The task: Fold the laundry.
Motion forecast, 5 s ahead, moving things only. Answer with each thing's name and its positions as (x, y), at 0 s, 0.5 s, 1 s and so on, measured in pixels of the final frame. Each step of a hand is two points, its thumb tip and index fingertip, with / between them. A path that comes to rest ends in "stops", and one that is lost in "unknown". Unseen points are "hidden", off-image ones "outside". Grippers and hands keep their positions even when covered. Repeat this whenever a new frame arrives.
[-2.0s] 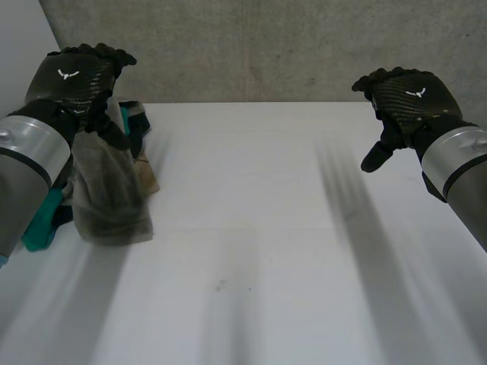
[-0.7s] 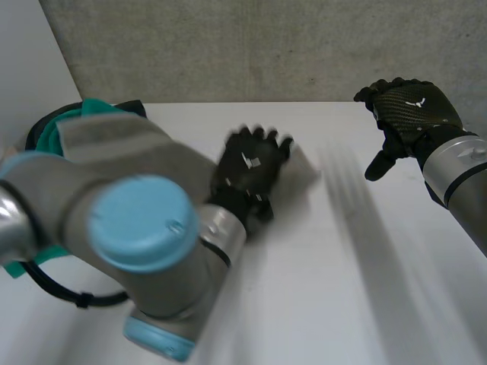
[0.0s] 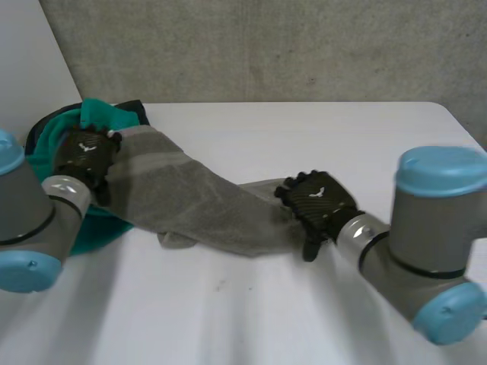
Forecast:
grey towel: (199, 198) (183, 192) (235, 205) (269, 212) (276, 211) (323, 185) (303, 206) (286, 215) (287, 219) stops
left robot hand: (104, 203)/(118, 138) (86, 208)/(93, 169) (50, 195)/(56, 146) (99, 207)/(111, 149) (212, 227)/(230, 183) (212, 175)/(226, 141) (197, 189)/(206, 157) (189, 208)/(197, 178) (176, 222)/(184, 183) (162, 237)/(175, 194) (157, 248)/(174, 205)
right robot hand: (308, 259)/(278, 194) (300, 221)/(280, 186) (356, 198)/(338, 168) (390, 182)/(373, 155) (393, 184)/(376, 156) (420, 89)/(403, 63) (388, 164)/(368, 113) (357, 241)/(343, 199) (374, 233)/(360, 205) (373, 247)/(360, 206) (360, 245)/(351, 208)

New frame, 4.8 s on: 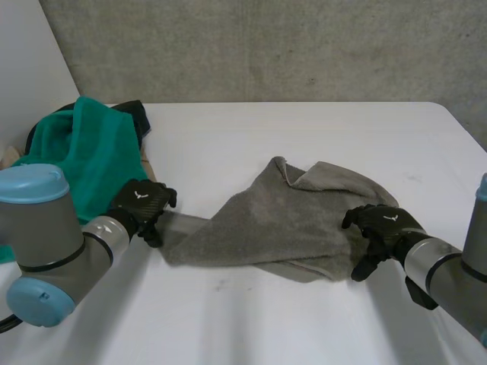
grey towel: (289, 224) (286, 216) (304, 216) (303, 217) (304, 190) (298, 151) (302, 152) (304, 195) (303, 195) (304, 190) (310, 187)
left robot hand: (157, 245)/(173, 204) (157, 252)/(175, 206) (167, 255)/(187, 210) (179, 242)/(190, 215) (159, 172)/(167, 145) (154, 137)/(160, 106) (153, 160)/(161, 125) (167, 206)/(179, 170) (165, 208)/(177, 172) (158, 211)/(172, 176) (137, 270)/(161, 236)
right robot hand: (357, 277)/(345, 225) (364, 198)/(361, 182) (364, 185)/(365, 171) (365, 194)/(368, 179) (410, 167)/(398, 143) (418, 126)/(405, 100) (416, 150)/(400, 113) (411, 222)/(394, 173) (423, 255)/(409, 218) (440, 214)/(433, 195) (476, 246)/(458, 225)

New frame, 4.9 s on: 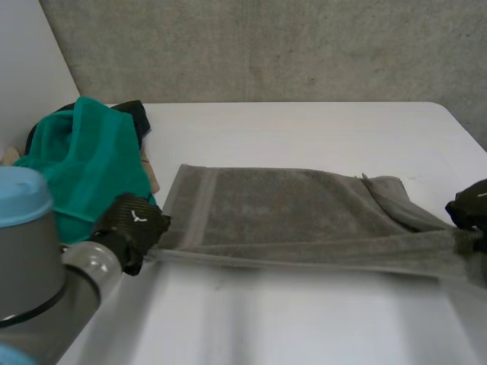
grey towel: (312, 227) (304, 30) (312, 181) (308, 188) (305, 192) (302, 192) (304, 203) (312, 224) (323, 222) (327, 215) (327, 214)
left robot hand: (137, 270)/(161, 236) outside (170, 189)/(182, 155) (173, 197)/(186, 160) (175, 202)/(188, 164) (175, 202)/(188, 164) (157, 237)/(174, 203) (156, 234)/(173, 204) (183, 193)/(195, 159) (194, 184)/(207, 139) (193, 197)/(210, 137)
right robot hand: (476, 246)/(458, 225) outside (423, 194)/(408, 173) (434, 226)/(425, 198) (435, 244)/(428, 211) (422, 239)/(412, 207) (450, 249)/(439, 220) (482, 250)/(475, 223) (476, 219)/(466, 177) (467, 218)/(451, 168) (465, 244)/(445, 196)

